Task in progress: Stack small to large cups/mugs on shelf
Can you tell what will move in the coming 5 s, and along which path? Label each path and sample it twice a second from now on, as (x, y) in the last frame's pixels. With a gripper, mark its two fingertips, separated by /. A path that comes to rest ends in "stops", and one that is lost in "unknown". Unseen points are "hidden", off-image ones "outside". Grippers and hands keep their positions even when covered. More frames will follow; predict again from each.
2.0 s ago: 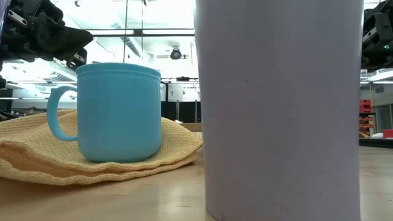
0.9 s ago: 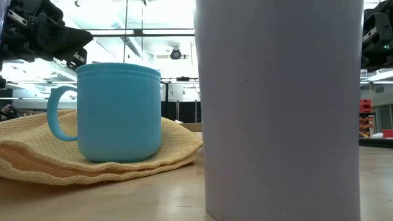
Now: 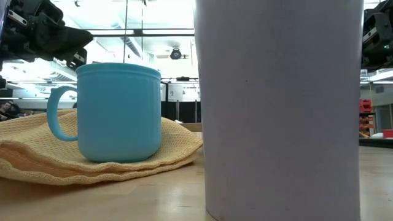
robot's left gripper: (91, 37)/(89, 35) (91, 36)/(89, 35) (91, 28)/(90, 27) outside outside outside outside outside outside outside outside
robot's right gripper: (303, 55)/(302, 56) (303, 23)/(303, 24) outside outside outside outside outside outside outside (225, 12)/(228, 16) (232, 44)/(234, 47)

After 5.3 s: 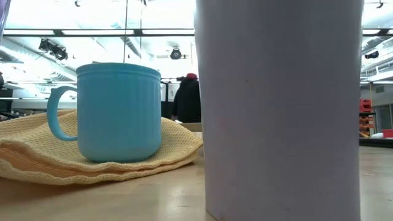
robot's right gripper: (224, 61)/(226, 65) (216, 71)/(220, 75) (211, 82)/(215, 86) (216, 84)/(220, 88) (216, 84)/(220, 88) (216, 84)/(220, 88) (216, 84)/(220, 88) (198, 36)/(199, 44) (215, 51)/(218, 55) (204, 24)/(205, 33) outside

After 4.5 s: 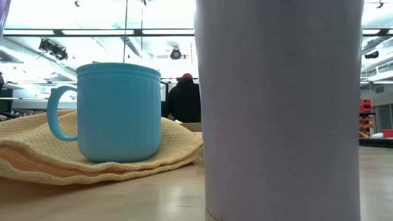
peach plastic cup: hidden hidden hidden hidden hidden hidden hidden (208, 117) (205, 92) (202, 73) (193, 75)
robot's right gripper: (204, 24)/(205, 33) outside outside (202, 35)/(206, 41) (215, 78)/(220, 83) (212, 91)/(220, 95) (211, 100)/(218, 103) (213, 100)/(213, 100) (213, 92)/(213, 92) (211, 45)/(211, 45) (199, 43)/(199, 43)

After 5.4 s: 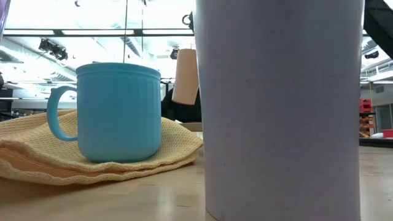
peach plastic cup: (187, 77) (180, 81) (175, 86) (174, 95) (175, 96) (175, 97) (175, 98) (173, 98) stops
robot's right gripper: (194, 64)/(194, 64) (186, 66)/(186, 66) (182, 72)/(182, 72) (181, 78)/(181, 78) (181, 78)/(181, 78) (180, 77)/(180, 77) (178, 81)/(178, 81) (178, 81)/(178, 81) (178, 81)/(178, 82) (176, 80)/(178, 82) (172, 73)/(175, 75)

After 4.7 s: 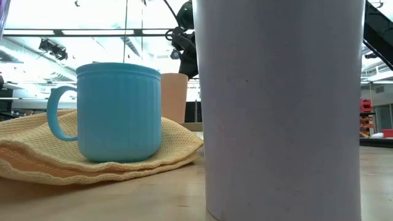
robot's right gripper: (176, 80)/(178, 82) (172, 64)/(175, 67) (216, 49)/(219, 52) (265, 75)/(269, 77) (282, 87)/(288, 90) (283, 88)/(290, 90) (286, 91)/(293, 93) (287, 102)/(295, 104) (286, 111)/(293, 112) stops

